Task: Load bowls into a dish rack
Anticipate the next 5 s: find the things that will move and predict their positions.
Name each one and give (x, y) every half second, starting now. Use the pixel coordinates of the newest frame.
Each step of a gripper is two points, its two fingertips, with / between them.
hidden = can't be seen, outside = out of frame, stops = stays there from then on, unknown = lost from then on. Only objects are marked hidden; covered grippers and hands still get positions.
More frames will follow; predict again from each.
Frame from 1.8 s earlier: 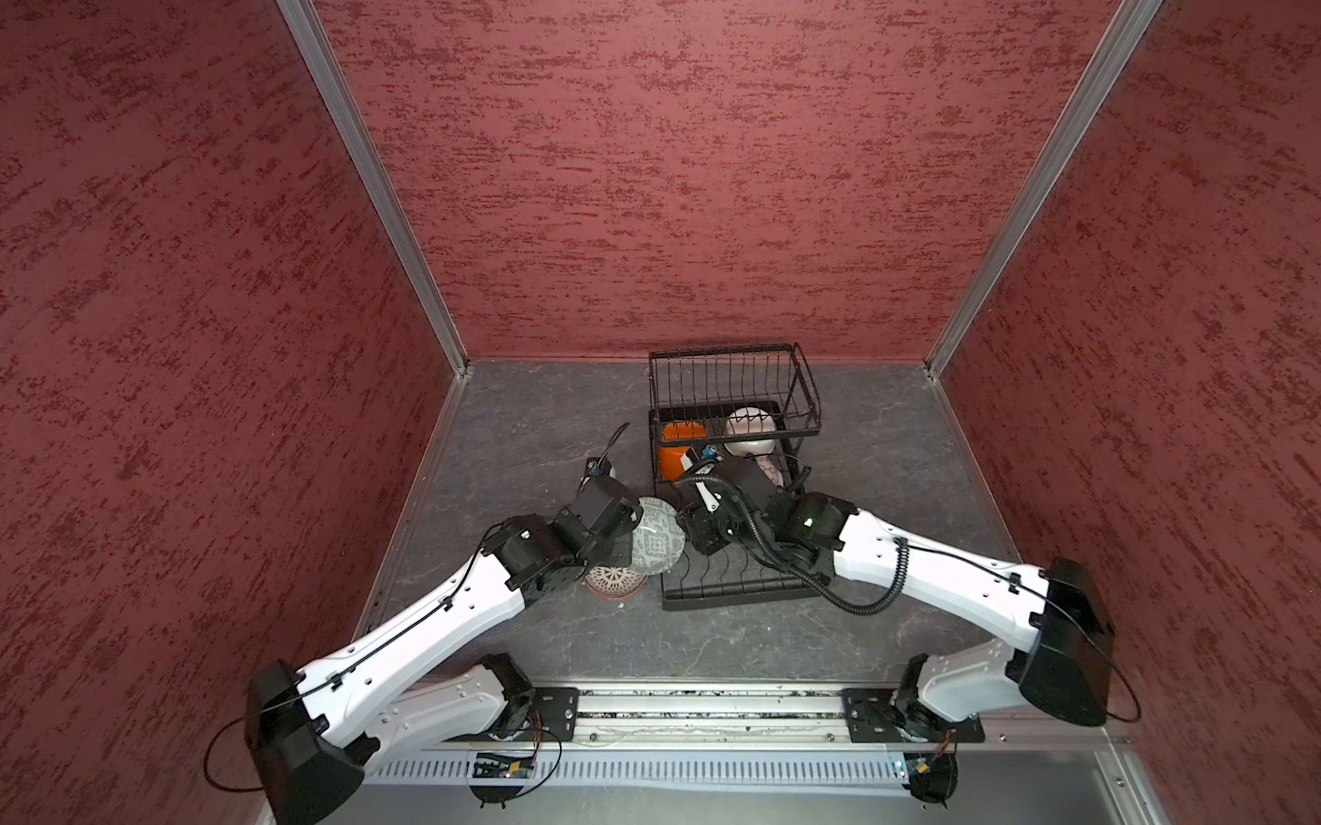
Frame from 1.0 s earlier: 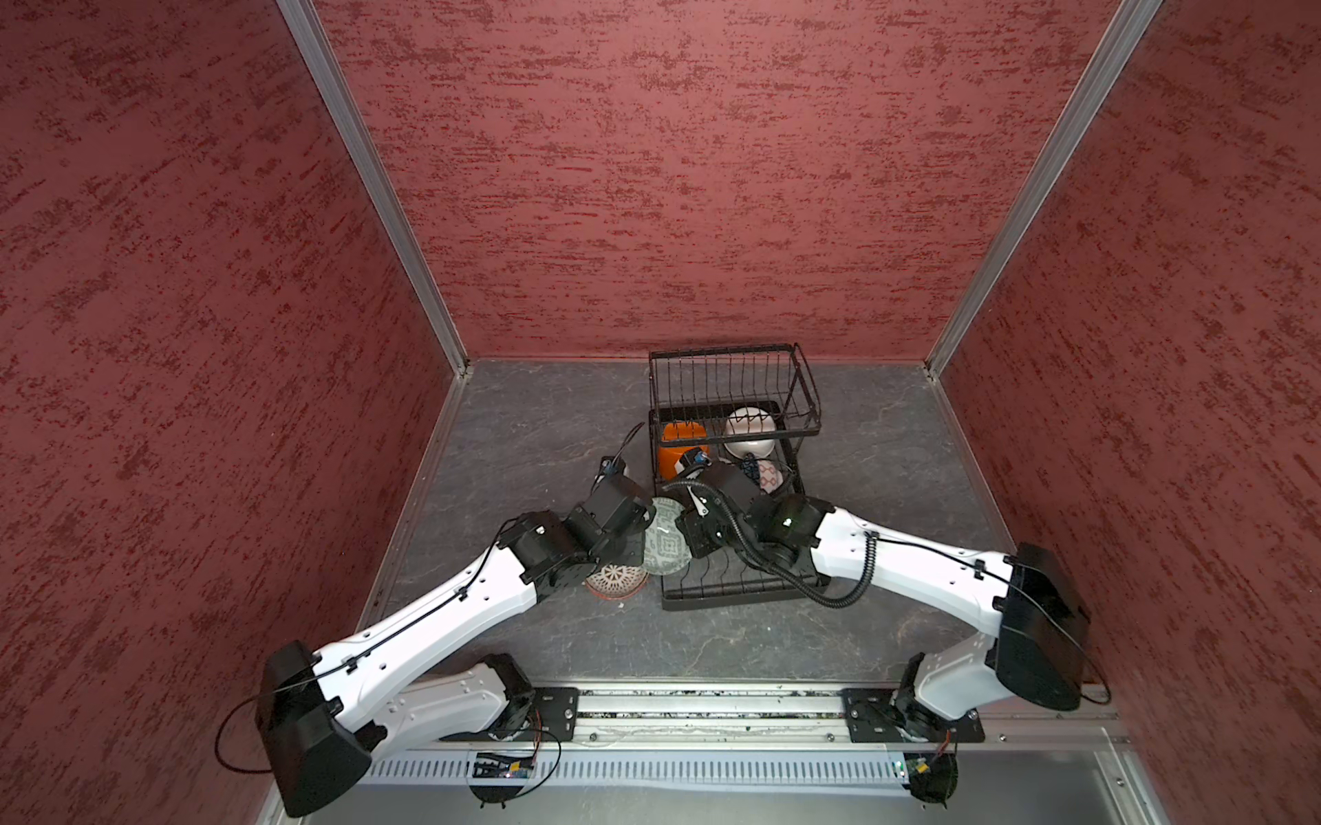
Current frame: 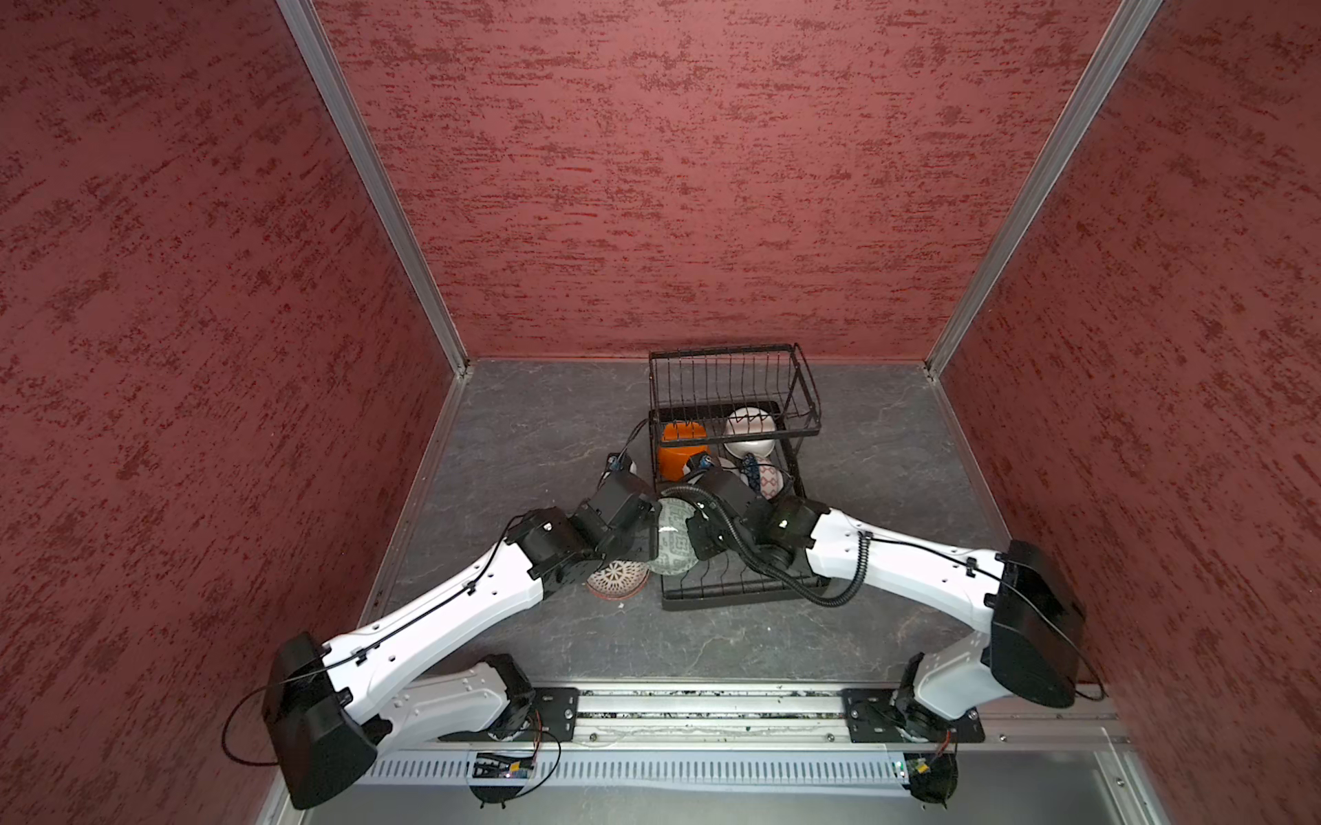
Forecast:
pale green patterned bowl: (675, 536) (717, 538) (765, 542) hidden hidden hidden hidden hidden (778, 544) stops
robot's left gripper: (618, 526)/(656, 528) (615, 521)/(670, 523) (615, 516)/(668, 517) (607, 517)/(660, 515) (601, 512)/(653, 508) (589, 510)/(641, 504) (583, 511)/(635, 504) (580, 516)/(632, 508) stops
robot's right gripper: (693, 522)/(696, 521) (746, 521)/(748, 520) (805, 522)/(808, 521) (815, 516)/(817, 515) (813, 515)/(815, 514) (809, 520)/(811, 519) (805, 520)/(806, 519) (802, 520)/(803, 518) (794, 519)/(795, 518) (788, 519)/(790, 517) (773, 527)/(782, 517)

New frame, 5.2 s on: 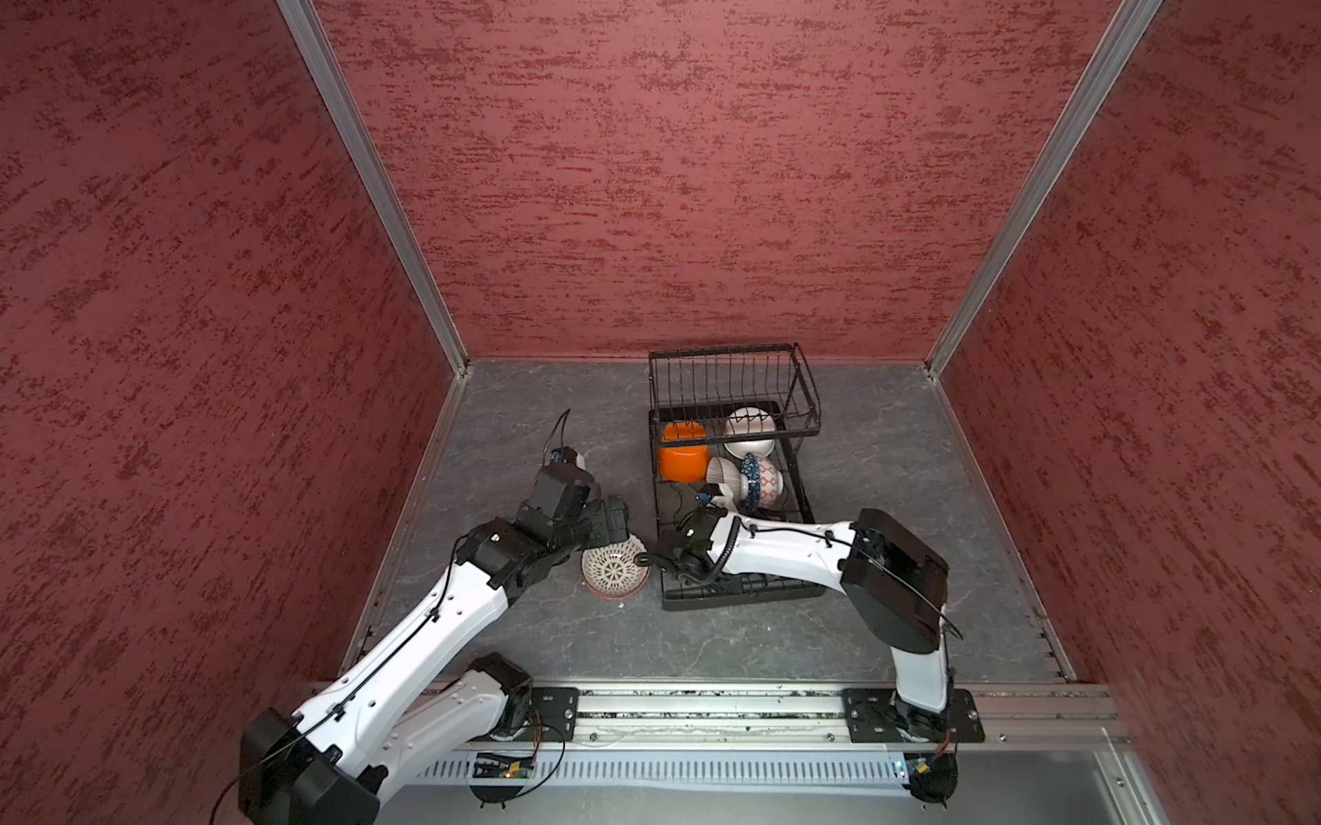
robot's left gripper: (574, 519)/(626, 511) (572, 522)/(624, 514) (558, 538)/(612, 525) (553, 559)/(601, 547) (565, 562)/(595, 555) (578, 559)/(597, 555) stops
robot's right gripper: (769, 528)/(782, 515) (753, 520)/(773, 505) (710, 524)/(734, 510) (664, 521)/(688, 507) (667, 528)/(690, 513) stops

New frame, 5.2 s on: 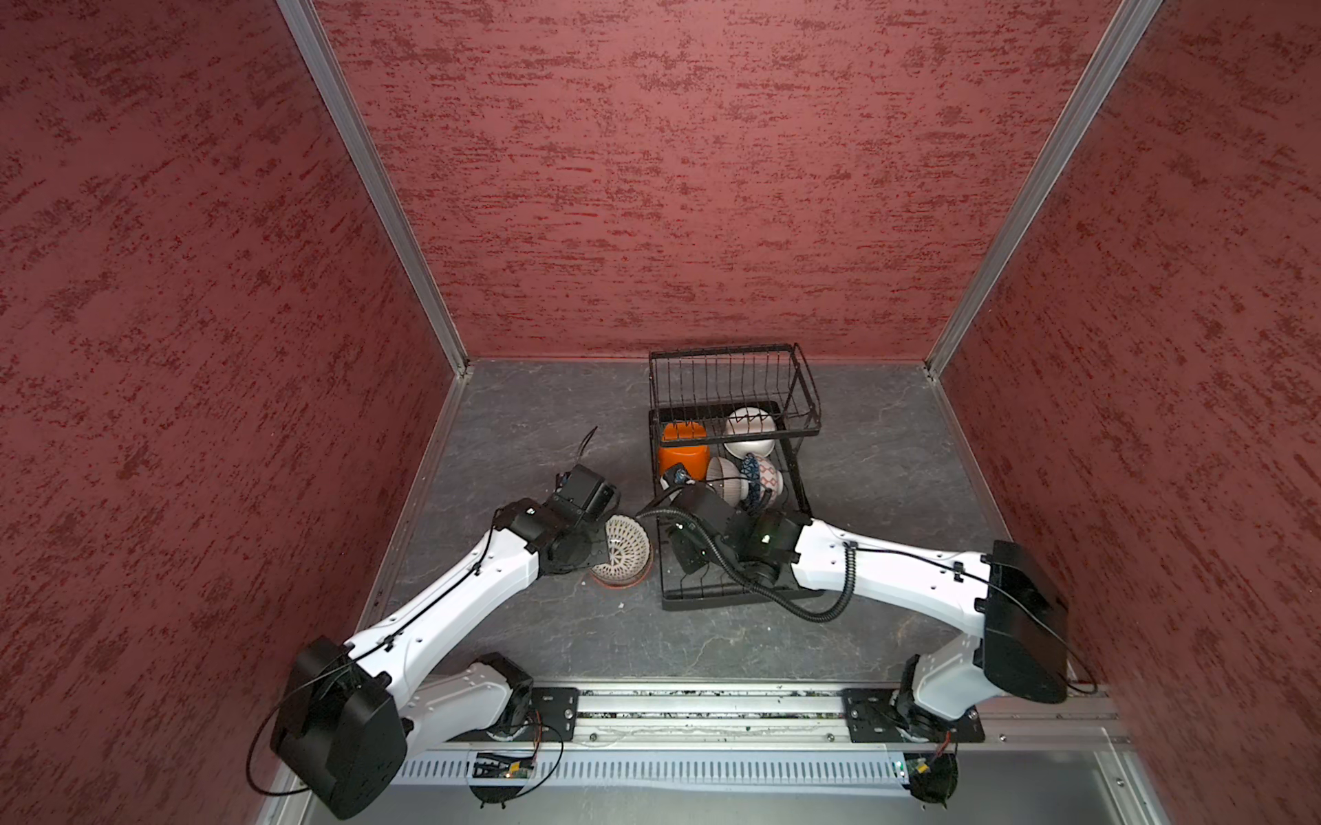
white bowl with brown lattice pattern: (621, 547) (630, 545) (642, 540) (647, 537) (650, 536) (650, 540) (661, 540) (691, 536) hidden hidden hidden
robot's left gripper: (584, 551)/(587, 551) (591, 545)/(594, 545) (606, 538)/(609, 538) (614, 534)/(617, 534) (617, 531)/(620, 531) (618, 535)/(620, 535) (601, 530)/(648, 530) (590, 527)/(639, 523) (581, 525)/(629, 517) (574, 520)/(622, 509) (567, 523)/(614, 511)
robot's right gripper: (669, 535)/(692, 520) (660, 534)/(683, 519) (651, 525)/(674, 510) (658, 521)/(679, 508) (667, 518)/(677, 512) (674, 517)/(676, 516) (683, 518)/(685, 517) (729, 513)/(731, 512) (771, 510)/(773, 509) (759, 506)/(761, 504) (755, 514)/(757, 513)

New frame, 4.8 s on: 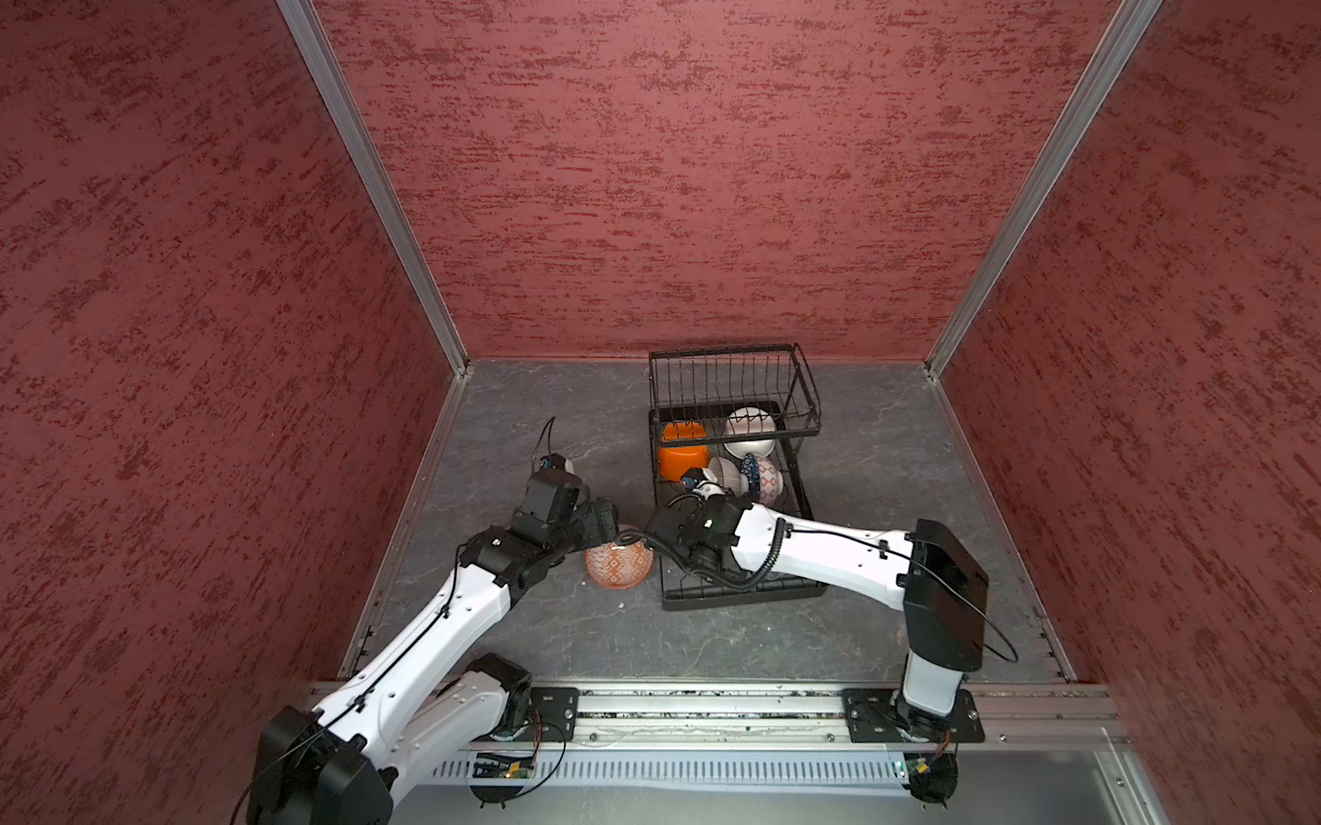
robot's right gripper: (752, 509)/(753, 508) (758, 521)/(759, 520) (757, 526)/(758, 525) (756, 526)/(757, 524) (755, 521)/(756, 520) (751, 517)/(751, 515) (747, 515)/(748, 514) (741, 516)/(742, 514) (733, 517)/(734, 516) stops

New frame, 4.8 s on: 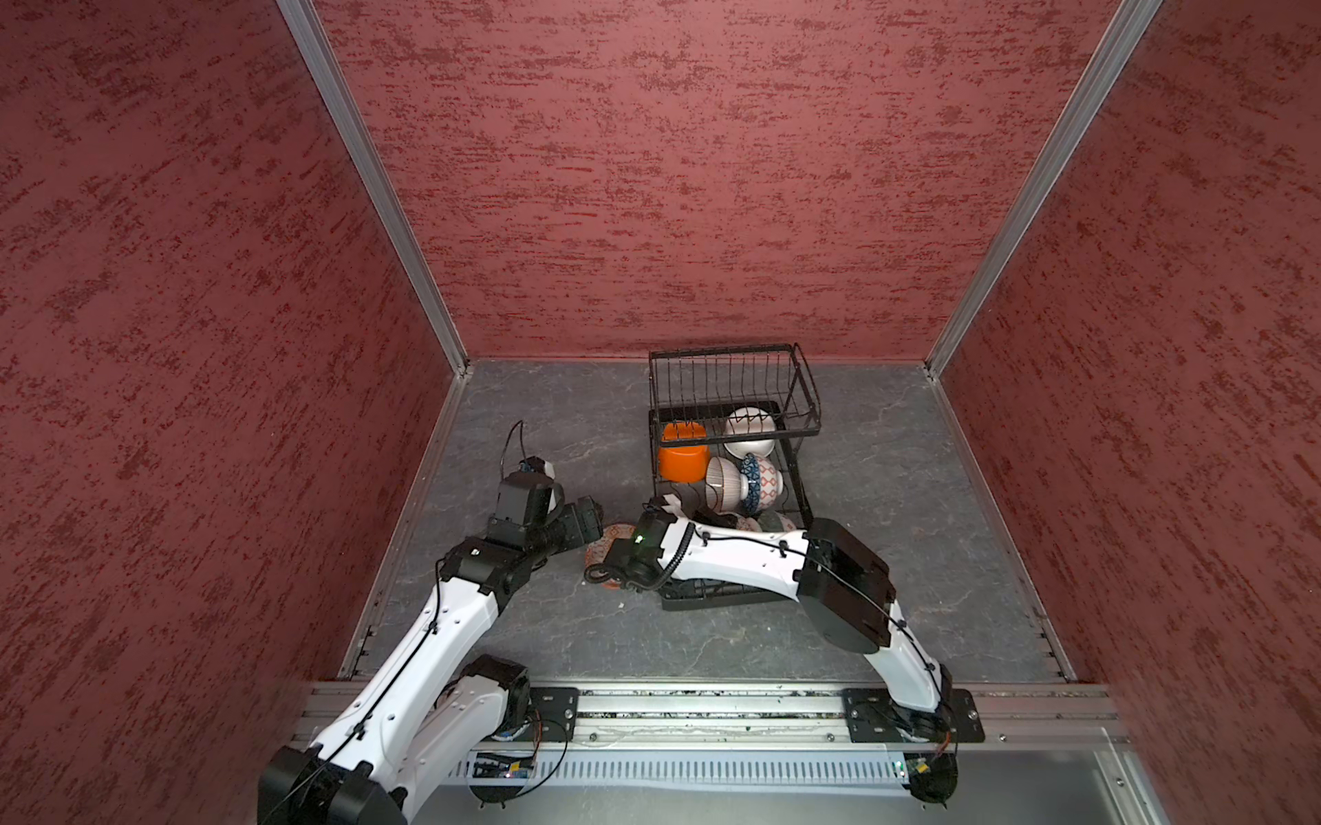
robot's left gripper: (555, 525)/(600, 511) (554, 524)/(600, 510) (554, 524)/(599, 510) (553, 526)/(599, 512) (551, 539)/(597, 521) (560, 557)/(606, 540) (562, 568)/(608, 553) (569, 575)/(608, 563) (586, 565)/(606, 559) (593, 565)/(595, 564) (584, 555)/(587, 554)
robot's right gripper: (730, 521)/(731, 520) (719, 532)/(724, 522) (707, 537)/(721, 515) (693, 528)/(714, 504) (672, 509)/(702, 488) (652, 503)/(683, 483) (658, 503)/(689, 484) (659, 505)/(690, 486) (660, 506)/(691, 487) (659, 508)/(690, 489) (649, 511)/(679, 491)

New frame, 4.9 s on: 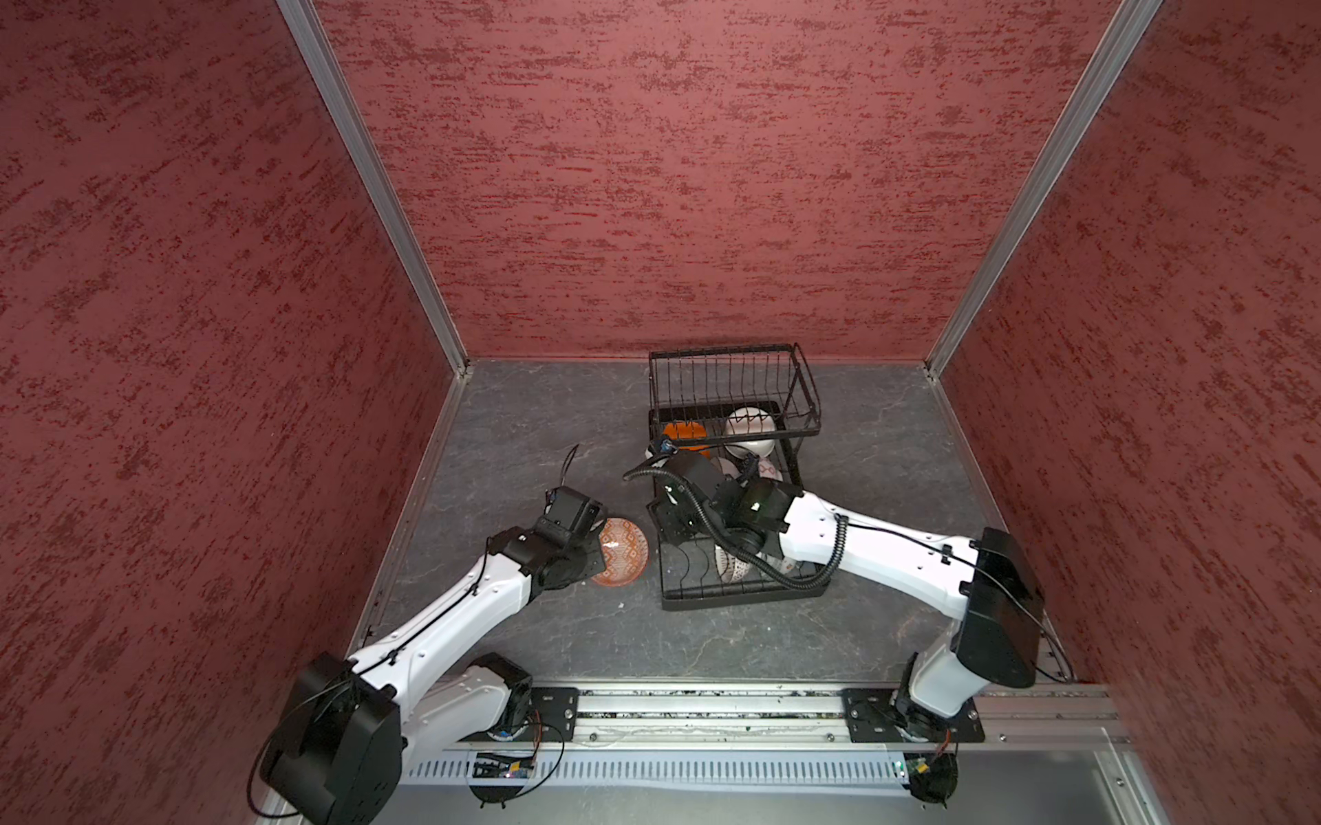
red-orange patterned bowl: (615, 551) (615, 546) (620, 541) (625, 538) (627, 537) (640, 533) (658, 530) hidden hidden hidden (706, 553)
robot's left gripper: (585, 560)/(588, 559) (583, 550)/(586, 549) (591, 545)/(594, 544) (595, 544)/(598, 543) (594, 542)/(603, 540) (579, 539)/(622, 528) (569, 534)/(614, 521) (563, 536)/(613, 520) (562, 536)/(610, 519) (557, 541)/(606, 523) (551, 537)/(598, 517)
robot's right gripper: (651, 511)/(681, 491) (639, 514)/(667, 496) (639, 521)/(656, 508) (645, 520)/(652, 515) (650, 516)/(652, 514) (664, 507)/(667, 506) (699, 504)/(701, 502) (724, 505)/(726, 503) (723, 514)/(724, 513) stops

